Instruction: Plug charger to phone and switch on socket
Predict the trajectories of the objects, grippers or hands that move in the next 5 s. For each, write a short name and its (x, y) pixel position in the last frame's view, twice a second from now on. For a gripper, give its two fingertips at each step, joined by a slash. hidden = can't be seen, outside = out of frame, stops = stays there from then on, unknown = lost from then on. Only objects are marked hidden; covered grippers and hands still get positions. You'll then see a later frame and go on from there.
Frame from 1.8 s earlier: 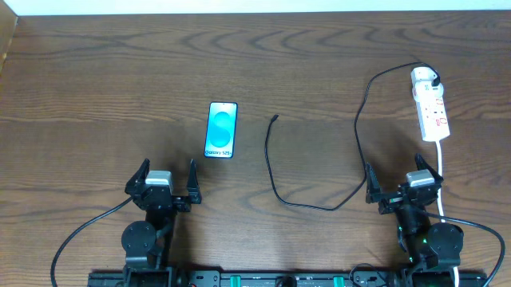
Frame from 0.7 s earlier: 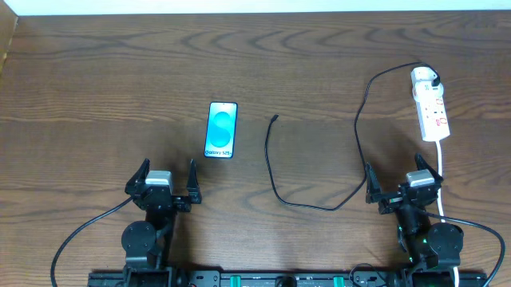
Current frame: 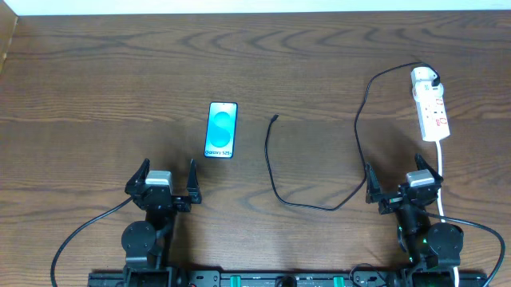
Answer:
left gripper: (147, 159)/(192, 159) (142, 144)/(190, 144) (141, 132)/(191, 131) (161, 128)/(208, 126) (181, 124)/(225, 122) (198, 122)/(240, 123) (201, 123)/(241, 124) (202, 123)/(240, 124) (202, 126)/(236, 127) stops

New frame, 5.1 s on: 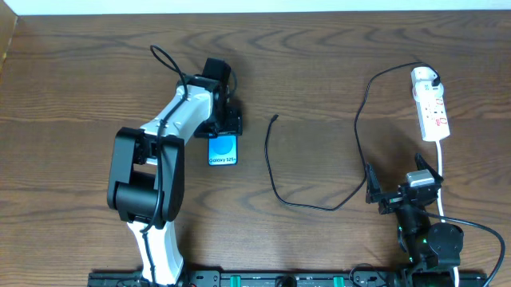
Galaxy phone with blue screen: (223, 137) (223, 138) (224, 139) (223, 141) (223, 138) (224, 139) (224, 140) (226, 137) (232, 129) (238, 120) (247, 112)
left gripper: (205, 127)/(240, 127) (204, 130)/(241, 129) (205, 131)/(243, 130) (206, 132)/(241, 131) (206, 129)/(241, 127) (206, 130)/(243, 128) (206, 134)/(242, 132) (209, 134)/(243, 129) (215, 130)/(248, 118) (222, 125)/(252, 107) (239, 125)/(261, 96)

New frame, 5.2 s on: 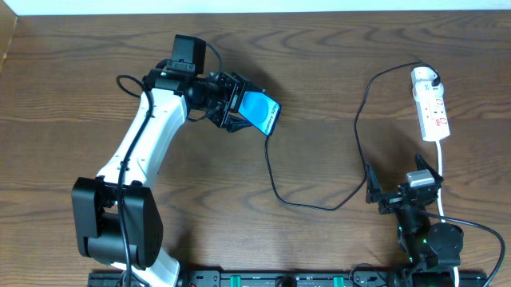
Galaxy phone with blue screen: (251, 108) (255, 106) (259, 106) (252, 107) (234, 111) (227, 115) (225, 118) (229, 118) (232, 117) (242, 112) (256, 100)
left gripper: (249, 126)/(265, 92) (258, 126)/(267, 88) (263, 125)/(270, 87) (252, 125)/(262, 89) (224, 125)/(242, 95) (217, 128)/(236, 97) (214, 130)/(234, 98) (218, 131)/(235, 97) (223, 132)/(237, 96) (225, 130)/(239, 95) (227, 124)/(242, 91)
right gripper: (367, 163)/(418, 154) (367, 163)/(418, 154) (367, 163)/(418, 154) (367, 163)/(418, 154) (367, 163)/(418, 154) (360, 151)/(406, 140) (340, 142)/(377, 129) (301, 135)/(321, 124) (262, 129)/(264, 118) (251, 120)/(247, 110) (260, 106)/(257, 98)

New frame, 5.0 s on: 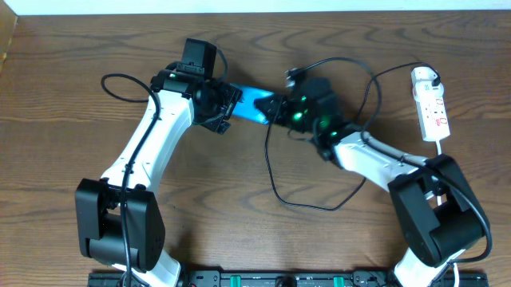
Galaxy phone with blue screen: (254, 104) (266, 67) (261, 51) (259, 43) (254, 39) (238, 47) (222, 56) (217, 58) (217, 51) (220, 36) (227, 38)
black charger cable: (342, 144) (342, 144) (342, 144) (342, 144) (342, 144) (342, 144) (342, 144) (342, 143) (343, 138) (340, 134) (336, 132)
left gripper: (226, 128)/(241, 94) (238, 83)/(251, 61) (248, 52)/(263, 34) (251, 40)/(264, 25) (251, 39)/(258, 30) (235, 47)/(241, 39) (218, 54)/(223, 49) (214, 57)/(219, 53) (215, 50)/(219, 45) (219, 35)/(222, 29) (226, 36)/(229, 31)
right gripper: (258, 110)/(255, 102) (272, 77)/(269, 67) (269, 67)/(265, 54) (268, 58)/(266, 46) (268, 55)/(266, 43) (271, 85)/(268, 74) (274, 117)/(271, 108) (269, 119)/(265, 113) (268, 111)/(266, 106) (263, 107)/(260, 103) (257, 107)/(255, 103)

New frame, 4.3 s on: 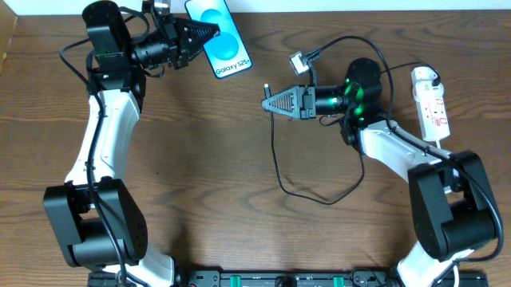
Galaxy phone with blue screen: (218, 36) (225, 37) (232, 39) (239, 41) (241, 40) (242, 38) (243, 38) (245, 39) (247, 39) (249, 43) (250, 62)
black charger cable: (341, 135) (337, 133) (334, 131) (331, 129) (331, 129) (331, 129) (331, 129) (332, 129) (333, 130) (333, 131) (334, 137)
left gripper: (216, 34)/(220, 29) (224, 36)/(227, 31) (231, 37)/(234, 32) (238, 39)/(241, 34) (240, 38)/(243, 33) (242, 36)/(245, 31) (242, 36)/(245, 31) (244, 37)/(248, 32) (247, 38)/(250, 34) (249, 43)/(252, 38) (250, 62)/(253, 57)
right gripper: (264, 108)/(262, 104) (259, 107)/(257, 103) (254, 107)/(251, 103) (248, 106)/(246, 102) (249, 107)/(247, 103) (250, 107)/(249, 103) (251, 107)/(249, 103) (254, 105)/(252, 101) (257, 103)/(255, 99) (262, 98)/(259, 93) (273, 91)/(269, 84)

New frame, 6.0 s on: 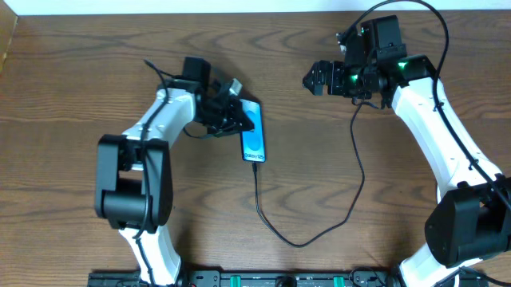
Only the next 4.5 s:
left gripper: (249, 130)/(255, 125) (257, 131)/(263, 126) (239, 131)/(244, 120) (206, 96)/(203, 65) (208, 104)/(203, 70) stops
right gripper: (308, 90)/(303, 80) (310, 95)/(306, 84) (313, 98)/(309, 87) (343, 96)/(343, 80) (442, 95)/(439, 89) (449, 100)/(447, 96) (445, 101)/(444, 99) (443, 102)/(441, 99) stops

